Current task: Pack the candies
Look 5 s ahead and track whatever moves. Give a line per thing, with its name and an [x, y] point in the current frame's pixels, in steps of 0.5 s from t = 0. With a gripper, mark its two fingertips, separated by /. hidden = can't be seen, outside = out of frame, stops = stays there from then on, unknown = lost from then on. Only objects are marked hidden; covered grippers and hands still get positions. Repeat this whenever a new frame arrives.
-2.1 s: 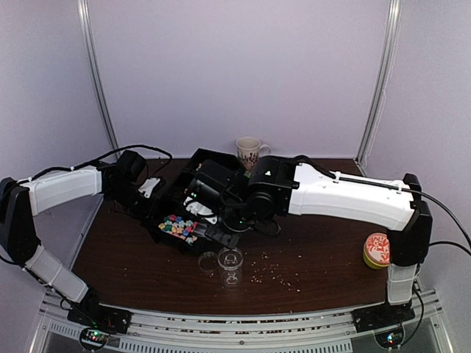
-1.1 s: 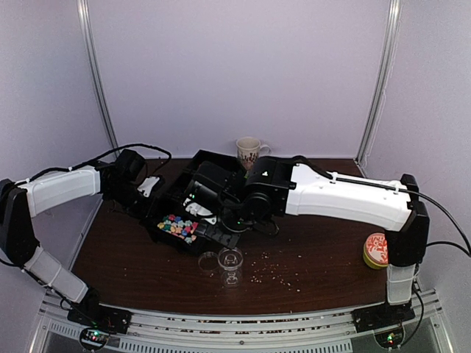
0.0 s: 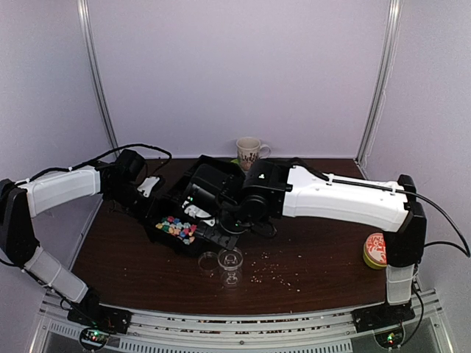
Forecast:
metal scoop: [197, 232] [192, 233] [188, 234] [184, 235] [183, 233] [181, 232] [182, 232] [186, 230] [194, 222] [206, 210] [218, 197]
colorful star candies: [177, 229] [175, 230] [173, 232] [171, 232] [171, 231] [170, 230] [171, 231] [178, 229] [186, 221] [199, 208] [212, 195]
robot's left gripper: [158, 218]/[160, 219] [154, 218]/[157, 219] [152, 220]/[154, 221] [154, 214]/[156, 215] [154, 210]/[156, 211] [155, 212]/[157, 213] [160, 216]/[162, 218] [159, 215]/[161, 216] [157, 213]/[159, 214] [153, 212]/[155, 213] [151, 213]/[153, 214]
robot's right gripper: [218, 230]/[219, 228] [217, 232]/[218, 230] [212, 237]/[213, 235] [204, 237]/[205, 236] [198, 233]/[199, 231] [193, 233]/[194, 231] [187, 231]/[188, 230] [196, 233]/[197, 232] [204, 227]/[205, 226] [212, 219]/[213, 217] [228, 204]/[229, 203]

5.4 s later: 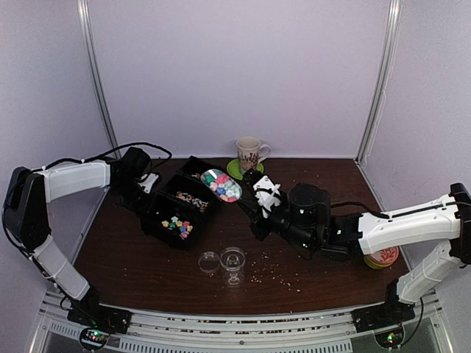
metal scoop: [227, 188] [237, 183] [242, 181] [247, 180] [256, 181] [276, 190] [293, 192] [301, 189] [305, 187] [305, 187] [310, 184]
clear plastic jar: [233, 267] [233, 267] [233, 267] [233, 267] [233, 267] [233, 267] [233, 267] [233, 267] [233, 267] [233, 269] [235, 250]
colorful star candies: [222, 185] [232, 180] [238, 177] [243, 176] [252, 177] [272, 186] [289, 188] [298, 185] [302, 183] [302, 183] [307, 181]
robot's left gripper: [151, 212]/[153, 213] [153, 211]/[155, 212] [153, 211]/[156, 212] [150, 212]/[155, 214] [142, 200]/[160, 205] [174, 196]/[190, 207] [211, 210]/[222, 225] [221, 236]/[228, 249] [225, 243]/[230, 251] [228, 251]/[229, 253] [232, 236]/[232, 237]
robot's right gripper: [240, 201]/[242, 200] [250, 196]/[252, 194] [256, 196]/[257, 195] [261, 194]/[262, 193] [270, 193]/[271, 192] [287, 203]/[289, 202] [303, 205]/[304, 205] [313, 201]/[314, 201] [313, 201]/[315, 201] [313, 201]/[315, 201] [317, 199]/[319, 198]

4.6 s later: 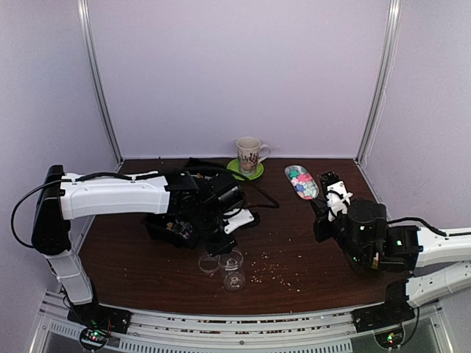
metal scoop: [305, 187] [311, 184] [315, 183] [314, 184] [314, 185] [303, 186] [285, 193] [275, 199] [272, 206] [271, 208] [270, 210]
clear plastic jar: [233, 269] [236, 245] [251, 220] stops
colorful star candies: [302, 183] [309, 180] [312, 179] [311, 180] [311, 181] [300, 183] [281, 190] [271, 197] [267, 204] [265, 205] [266, 208]
robot's left gripper: [228, 251]/[229, 252] [230, 229]/[231, 230] [244, 205]/[245, 206] [246, 208]/[246, 208] [243, 202]/[251, 210] [205, 180]/[225, 195] [146, 198]/[171, 208] [137, 211]/[159, 215] [147, 211]/[163, 213] [154, 214]/[158, 214] [156, 213]/[158, 214]
robot's right gripper: [313, 201]/[315, 200] [319, 198]/[321, 198] [322, 198]/[324, 197] [322, 198]/[323, 197] [321, 199]/[323, 198] [314, 199]/[315, 198] [297, 204]/[299, 203] [289, 209]/[290, 208] [286, 216]/[287, 214] [281, 216]/[282, 215] [282, 218]/[283, 216]

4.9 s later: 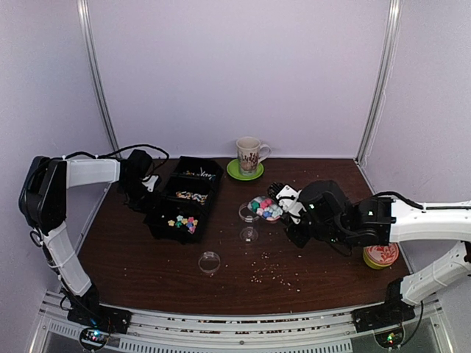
metal scoop: [270, 210] [270, 210] [271, 212] [271, 212] [271, 212] [272, 213] [271, 213] [271, 213] [271, 213] [271, 210] [275, 197]
colorful star candies: [266, 208] [265, 209] [266, 210] [265, 210] [265, 212] [264, 214] [258, 220] [250, 228] [247, 232] stops
robot's left gripper: [156, 213]/[158, 214] [156, 213]/[158, 213] [156, 213]/[158, 213] [156, 213]/[158, 213] [156, 213]/[158, 213] [156, 213]/[158, 213] [156, 213]/[158, 213] [156, 213]/[158, 213] [155, 213]/[158, 213] [149, 210]/[163, 210] [139, 186]/[163, 184]
robot's right gripper: [282, 218]/[283, 216] [281, 217]/[282, 215] [281, 218]/[282, 216] [282, 217]/[283, 215] [283, 217]/[284, 216] [283, 216]/[284, 214] [283, 215]/[284, 213] [283, 214]/[284, 212] [283, 212]/[284, 210] [282, 210]/[283, 209] [287, 199]/[288, 198]

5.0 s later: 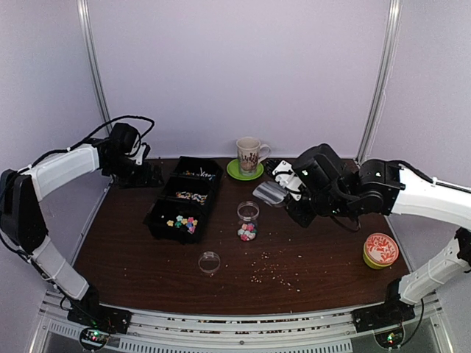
metal scoop: [275, 196] [275, 194] [274, 196] [249, 207] [232, 215] [227, 217] [218, 220] [201, 221] [189, 231] [184, 234] [182, 235]
robot's left gripper: [139, 186]/[163, 184] [142, 160]/[166, 155] [149, 190]/[174, 188] [134, 214]/[161, 216] [135, 213]/[160, 215] [153, 215]/[162, 216] [157, 214]/[160, 215] [148, 214]/[150, 214] [148, 212]/[151, 213] [152, 211]/[155, 212] [154, 215]/[157, 216]
robot's right gripper: [287, 199]/[288, 198] [287, 198]/[288, 196] [287, 200]/[288, 199] [269, 213]/[270, 212] [244, 219]/[245, 217] [244, 219]/[245, 217] [232, 221]/[233, 219] [213, 218]/[214, 217] [206, 232]/[206, 230] [203, 232]/[204, 231] [196, 236]/[197, 235]

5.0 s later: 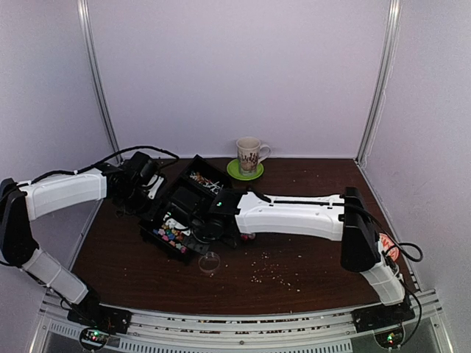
metal scoop: [182, 235] [180, 235] [179, 235] [184, 237] [192, 228] [207, 213] [226, 200] [256, 207] [271, 211] stops
robot's right gripper: [196, 236]/[196, 235] [186, 236]/[187, 235] [182, 238]/[183, 236] [191, 242]/[192, 241] [204, 233]/[205, 232] [218, 222]/[219, 221] [240, 207]/[241, 205] [275, 208]/[276, 207] [285, 216]/[286, 214] [282, 217]/[283, 216] [281, 215]/[282, 213]

